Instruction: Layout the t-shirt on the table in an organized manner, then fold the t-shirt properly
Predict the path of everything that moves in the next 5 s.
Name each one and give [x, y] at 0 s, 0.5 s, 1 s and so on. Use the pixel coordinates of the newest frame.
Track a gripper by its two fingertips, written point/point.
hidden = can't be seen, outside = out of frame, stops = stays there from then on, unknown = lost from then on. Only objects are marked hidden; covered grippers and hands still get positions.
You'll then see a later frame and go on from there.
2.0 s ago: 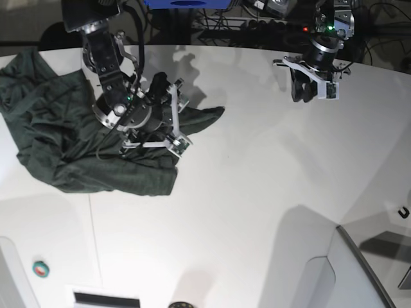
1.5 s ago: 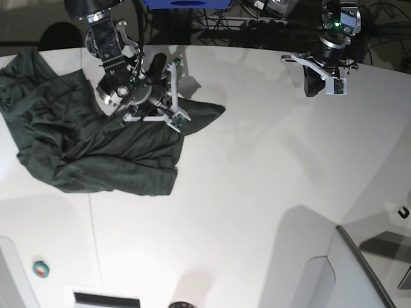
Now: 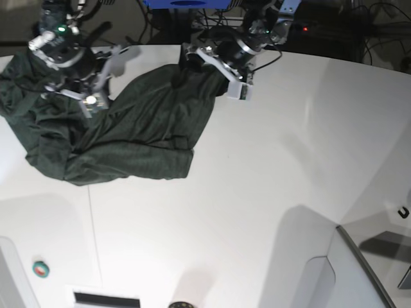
dark green t-shirt: [105, 125] [103, 125] [108, 122] [120, 116] [130, 112] stops
robot's left gripper: [212, 88]/[179, 82] [183, 84]/[182, 83] [208, 86]/[207, 86] [220, 86]/[219, 86] [248, 100]/[247, 100] [249, 93]/[248, 92] [250, 94]/[248, 94] stops
robot's right gripper: [114, 98]/[111, 99] [32, 92]/[16, 84] [66, 82]/[51, 76] [66, 72]/[66, 72] [46, 91]/[45, 91] [46, 72]/[46, 72] [49, 43]/[49, 43] [48, 86]/[28, 89] [56, 117]/[35, 120] [21, 108]/[20, 108] [28, 67]/[22, 67]

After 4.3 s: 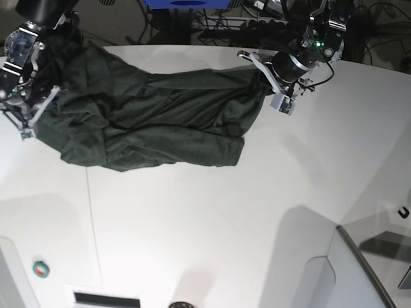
dark green t-shirt: [130, 110] [130, 110] [130, 110] [132, 110] [150, 119] [153, 122] [156, 121] [158, 121] [157, 121] [160, 124] [165, 134]
robot's left gripper: [252, 93]/[251, 92] [252, 93]/[251, 93] [254, 93]/[253, 93] [254, 93]/[253, 93] [287, 101]/[286, 101] [294, 108]/[293, 108] [309, 111]/[307, 111] [316, 114]/[315, 113] [317, 113]/[315, 113] [313, 110]/[312, 110] [313, 108]/[312, 108]
robot's right gripper: [45, 108]/[42, 108] [14, 77]/[13, 77] [14, 105]/outside [32, 140]/[30, 140] [53, 192]/[52, 192] [42, 142]/[17, 145] [35, 122]/[35, 122] [11, 116]/[10, 116] outside [12, 171]/[11, 171] outside

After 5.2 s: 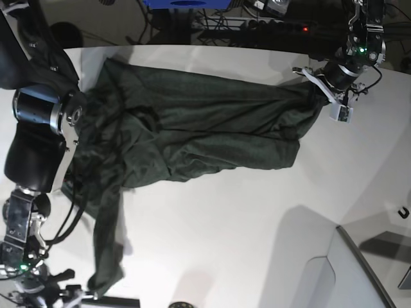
dark green t-shirt: [165, 138] [159, 138] [159, 138] [159, 137] [159, 135] [149, 136] [132, 140] [116, 144] [120, 189] [108, 224] [97, 223]
robot's left gripper: [311, 105]/[310, 105] [311, 105]/[309, 104] [312, 103]/[311, 103] [312, 103]/[311, 103] [312, 103]/[311, 103] [320, 96]/[319, 96] [306, 93]/[304, 92] [280, 148]/[279, 147] [280, 245]/[278, 244] [260, 284]/[259, 283] [239, 296]/[238, 295]
robot's right gripper: outside [82, 123]/[51, 133] [121, 76]/[94, 81] [149, 78]/[124, 82] [133, 89]/[132, 89] [87, 70]/[85, 71] [42, 80]/[40, 80] outside outside outside outside

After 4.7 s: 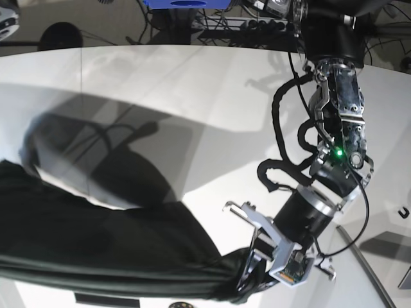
dark green t-shirt: [103, 239] [93, 212] [111, 210] [128, 207] [134, 204] [134, 200] [134, 199] [137, 194] [132, 176] [126, 162] [130, 161]
robot's left gripper: [251, 294]/[249, 293] [239, 293]/[237, 292] [262, 294]/[260, 293] [275, 274]/[274, 274] [284, 285]/[255, 279] [362, 257]/[319, 269] [242, 216]/[242, 216] [244, 179]/[244, 179] [283, 152]/[283, 152] [257, 175]/[257, 175] [228, 161]/[228, 161]
robot's right gripper: outside outside outside [23, 269]/[22, 269] [54, 281]/[24, 273] [18, 226]/outside [22, 179]/[1, 167] [27, 146]/[25, 144] [7, 131]/[6, 131] [9, 120]/outside [21, 112]/[0, 102]

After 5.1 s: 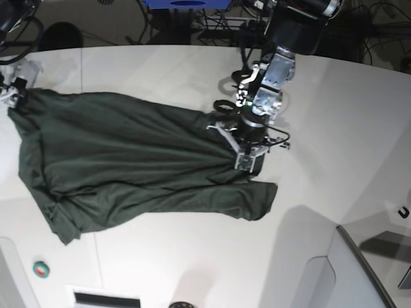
dark green t-shirt: [131, 160] [161, 151] [161, 151] [162, 150] [169, 156] [187, 161] [193, 161] [194, 158] [184, 147] [172, 141] [167, 137]
robot's left gripper: [242, 159]/[241, 159] [270, 142]/[270, 142] [269, 141]/[269, 141] [269, 141]/[269, 141] [269, 140]/[269, 140] [269, 140]/[269, 140] [273, 137]/[273, 137] [276, 132]/[276, 132] [282, 134]/[282, 134] [283, 130]/[283, 130] [278, 140]/[278, 140]
robot's right gripper: [25, 108]/[4, 100] [16, 102]/[14, 101] [42, 110]/[26, 109] [62, 105]/[55, 104] [66, 139]/[63, 139] [202, 160]/[177, 178] [138, 142]/[109, 152] [115, 149]/[112, 149] [53, 100]/[51, 101] outside outside

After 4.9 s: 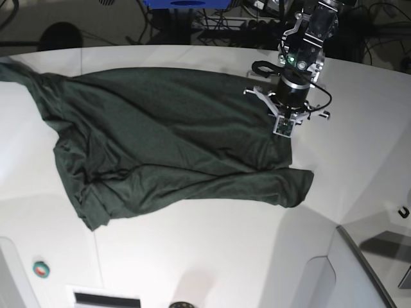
dark green t-shirt: [166, 137] [171, 135] [176, 131] [178, 129] [175, 129] [182, 128] [187, 128] [186, 124] [188, 119] stops
robot's left gripper: [278, 135]/[278, 135] [282, 133]/[282, 133] [331, 114]/[331, 114] [333, 123]/[333, 123] [299, 147]/[299, 147] [297, 134]/[297, 134] [300, 132]/[300, 132] stops
robot's right gripper: outside [24, 163]/[23, 163] [86, 165]/[86, 166] [50, 154]/[50, 154] [34, 180]/[29, 179] [100, 216]/[78, 218] [114, 204]/[109, 205] [94, 183]/[93, 183] [119, 88]/[116, 89] [113, 165]/[96, 168] [108, 157]/[106, 157]

